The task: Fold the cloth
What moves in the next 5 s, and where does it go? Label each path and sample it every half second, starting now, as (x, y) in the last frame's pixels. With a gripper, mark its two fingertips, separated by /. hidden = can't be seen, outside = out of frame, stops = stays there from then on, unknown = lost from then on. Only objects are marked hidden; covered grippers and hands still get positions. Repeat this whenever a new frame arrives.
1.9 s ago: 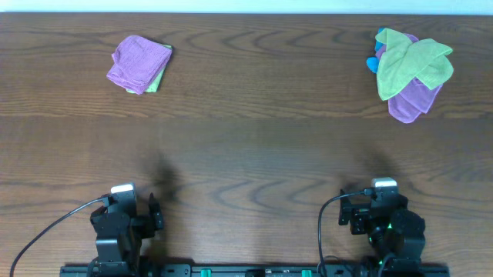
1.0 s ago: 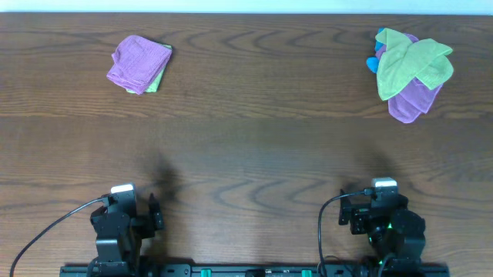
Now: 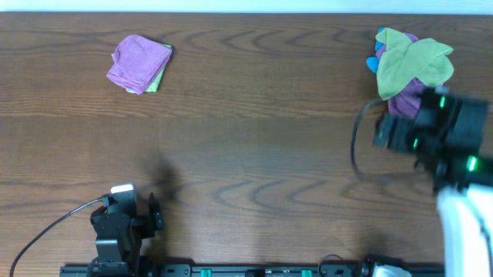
green cloth: (411, 62) (411, 62) (411, 62) (411, 62) (409, 63) (410, 61) (403, 68) (381, 88) (364, 129) (339, 126) (313, 112)
robot's right gripper: (380, 116)/(423, 125) (411, 63)/(449, 79) (404, 63)/(437, 80) (402, 58)/(430, 76) (402, 67)/(411, 76) (405, 70)/(405, 70) (425, 44)/(425, 44) (393, 68)/(393, 68) (374, 111)/(374, 111) (349, 191)/(349, 191) (328, 172)/(328, 172)

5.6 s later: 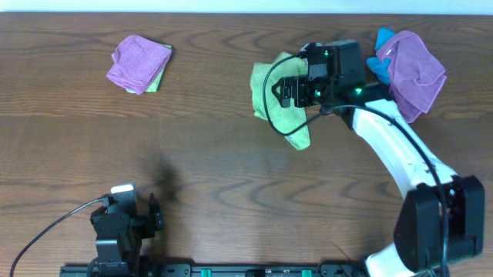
green cloth: (281, 95) (284, 91) (284, 90) (284, 90) (284, 90) (284, 90) (284, 90) (284, 92) (288, 92) (290, 93) (292, 95)
robot's left gripper: (113, 202)/(152, 197) (117, 201)/(156, 196) (134, 196)/(171, 197) (137, 196)/(174, 198) (137, 197)/(174, 197) (137, 197)/(174, 197) (137, 197)/(174, 197) (137, 197)/(174, 197) (149, 202)/(179, 193) (163, 203)/(188, 194) (163, 203)/(188, 193)
robot's right gripper: (274, 87)/(305, 84) (293, 110)/(329, 108) (305, 139)/(331, 146) (302, 142)/(320, 153) (302, 137)/(317, 149) (303, 134)/(316, 146) (297, 133)/(306, 142) (303, 142)/(303, 142) (324, 133)/(324, 133) (327, 136)/(327, 136) (297, 150)/(311, 139)

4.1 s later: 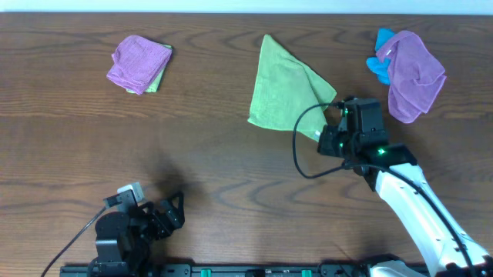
green cloth: (289, 92) (291, 93) (293, 95) (293, 96) (293, 96) (293, 96) (293, 96) (293, 96) (293, 96) (294, 99) (299, 109)
robot's left gripper: (155, 203)/(182, 194) (163, 203)/(188, 194) (163, 203)/(188, 193) (162, 202)/(187, 193) (161, 200)/(186, 191) (160, 201)/(186, 189) (154, 185)/(184, 172) (151, 174)/(185, 164) (151, 174)/(185, 165) (160, 166)/(189, 149) (199, 148)/(223, 134)
robot's right gripper: (327, 137)/(327, 137) (322, 134)/(322, 134) (292, 151)/(310, 139) (261, 153)/(283, 139) (272, 147)/(297, 148) (280, 152)/(298, 157) (281, 161)/(296, 170) (283, 152)/(295, 161) (287, 151)/(287, 151) (295, 148)/(295, 148) (329, 155)/(329, 155)

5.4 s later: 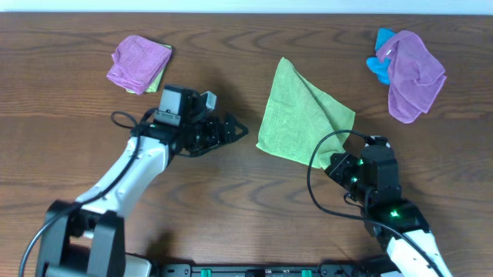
green cloth: (303, 118) (303, 118) (303, 118) (304, 118) (304, 118) (304, 118) (306, 118) (305, 117) (292, 99) (272, 71) (269, 61)
robot's left gripper: (223, 141)/(248, 131) (236, 139)/(258, 128) (248, 145)/(271, 134) (251, 144)/(275, 133) (261, 138)/(282, 125) (269, 142)/(287, 133) (277, 147)/(278, 147) (267, 129)/(268, 129) (250, 77)/(250, 77) (230, 34)/(230, 33) (216, 40)/(216, 40)
robot's right gripper: (334, 156)/(334, 156) (334, 156)/(334, 156) (334, 156)/(334, 156) (333, 156)/(333, 156) (333, 156)/(333, 156) (332, 156)/(332, 156) (331, 156)/(331, 156) (331, 154)/(331, 154) (330, 122)/(330, 122) (323, 64)/(323, 64) (325, 56)/(325, 56)

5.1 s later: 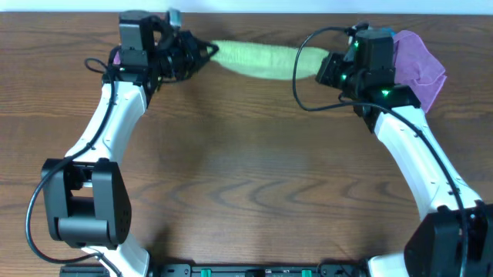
green cloth: (268, 59) (270, 97) (265, 117) (267, 139) (267, 149) (268, 139) (270, 128) (269, 123) stops
robot's left gripper: (217, 53)/(218, 52) (219, 110)/(219, 110) (215, 143)/(216, 143) (220, 178)/(221, 177) (224, 193)/(225, 193) (224, 158)/(225, 158) (219, 131)/(220, 131) (219, 115)/(220, 115) (219, 113)/(219, 113) (218, 118)/(221, 117) (218, 116)/(223, 112)
robot's right gripper: (325, 64)/(325, 64) (323, 111)/(323, 111) (318, 138)/(318, 138) (319, 169)/(319, 169) (318, 184)/(318, 184) (318, 151)/(318, 151) (320, 132)/(320, 132) (319, 115)/(319, 115) (316, 109)/(316, 109) (318, 109)/(322, 110) (317, 108)/(330, 110)

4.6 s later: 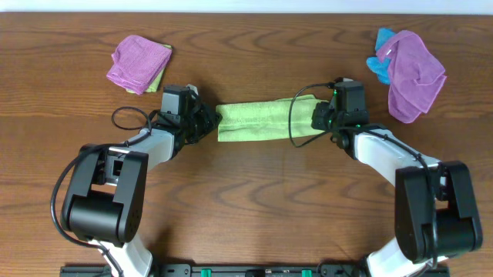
green cloth: (270, 119) (271, 119) (272, 119) (272, 119) (272, 119) (272, 119) (273, 119) (273, 118) (272, 117) (263, 117) (254, 117)
robot's left gripper: (217, 119)/(221, 116) (218, 116)/(224, 112) (212, 116)/(216, 114) (231, 117)/(232, 117) (227, 119)/(227, 118) (226, 121)/(227, 121) (226, 122)/(226, 122) (228, 122)/(229, 122) (231, 116)/(231, 116) stops
robot's right gripper: (318, 109)/(326, 110) (318, 108)/(331, 110) (323, 111)/(345, 117) (329, 113)/(352, 128) (325, 121)/(343, 138) (317, 114)/(330, 130) (311, 119)/(312, 119) (314, 108)/(314, 108) (297, 102)/(297, 102) (276, 94)/(276, 94) (247, 105)/(247, 105)

